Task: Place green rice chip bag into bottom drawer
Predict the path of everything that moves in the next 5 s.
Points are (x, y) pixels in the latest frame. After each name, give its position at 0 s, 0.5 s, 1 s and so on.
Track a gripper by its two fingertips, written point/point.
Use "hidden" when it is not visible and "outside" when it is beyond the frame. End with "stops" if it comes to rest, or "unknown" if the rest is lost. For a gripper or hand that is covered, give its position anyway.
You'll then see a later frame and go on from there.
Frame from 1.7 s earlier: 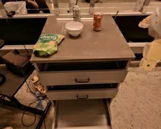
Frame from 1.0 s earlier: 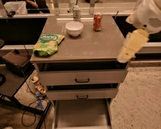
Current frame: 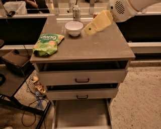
robot gripper: (83, 34)/(110, 13) (78, 35)/(104, 14) (67, 38)/(95, 20) (54, 38)/(84, 25) (44, 32)/(74, 27) (41, 33)/(72, 28) (33, 37)/(64, 30) (29, 43)/(59, 34) (32, 52)/(57, 41) (34, 51)/(56, 41) (35, 51)/(55, 41)

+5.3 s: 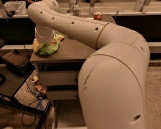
green rice chip bag: (49, 44) (50, 43) (58, 39) (68, 39) (79, 48) (88, 56) (92, 59) (105, 73) (116, 86) (119, 94) (116, 97)
robot gripper: (35, 51)/(55, 41) (39, 49)/(54, 40) (50, 43)/(61, 36) (61, 42)/(71, 36) (73, 50)/(79, 45) (83, 57)/(86, 52) (87, 60)/(91, 55) (102, 75)/(105, 69) (114, 89)/(116, 83) (117, 96)/(118, 91) (114, 99)/(116, 94)

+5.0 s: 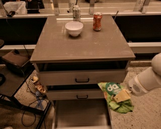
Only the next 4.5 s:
green rice chip bag: (116, 97) (105, 110) (96, 117) (88, 120) (86, 122) (86, 120) (86, 112) (89, 111) (90, 113) (90, 116)
robot gripper: (114, 99)/(116, 94) (104, 112)/(105, 108) (95, 119)/(96, 115) (88, 122)/(89, 118) (86, 124)/(87, 120) (85, 122)/(87, 118) (85, 112)/(87, 109) (89, 111)/(90, 108) (89, 113)/(91, 110) (89, 117)/(90, 114)

